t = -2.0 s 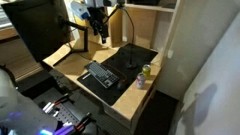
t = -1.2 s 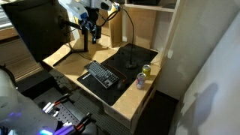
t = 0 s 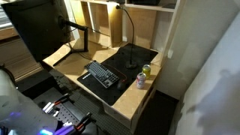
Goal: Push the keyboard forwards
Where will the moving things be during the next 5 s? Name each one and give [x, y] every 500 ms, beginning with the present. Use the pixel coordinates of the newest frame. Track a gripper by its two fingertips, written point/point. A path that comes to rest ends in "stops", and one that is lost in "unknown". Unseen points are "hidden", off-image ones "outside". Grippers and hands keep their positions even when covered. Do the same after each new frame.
gripper: outside [80, 15]/[67, 8] [77, 25]/[66, 19] [73, 27]/[62, 21] [76, 15]/[65, 8] [79, 32]/[71, 27] [84, 42]/[77, 38] [86, 45]/[80, 40] [91, 49]/[87, 44] [92, 50]/[87, 45] [95, 53]/[91, 49]

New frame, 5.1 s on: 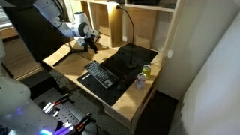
gripper: [96, 53]/[92, 49] [98, 53]/[93, 48] [97, 53]/[93, 49] [97, 54]/[93, 49] [97, 54]/[93, 49] [95, 60]/[92, 55] [85, 55]/[83, 50] [91, 56]/[91, 51] [94, 56]/[94, 50] [101, 55]/[100, 49] [102, 56]/[100, 50]

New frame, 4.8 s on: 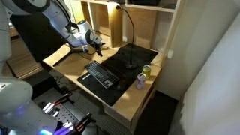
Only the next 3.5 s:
gripper: [102, 56]/[100, 50] [100, 57]/[97, 52] [102, 59]/[97, 54] [102, 60]/[97, 55] [101, 62]/[96, 57] [97, 63]/[92, 59] [96, 64]/[90, 60] [95, 64]/[89, 60]

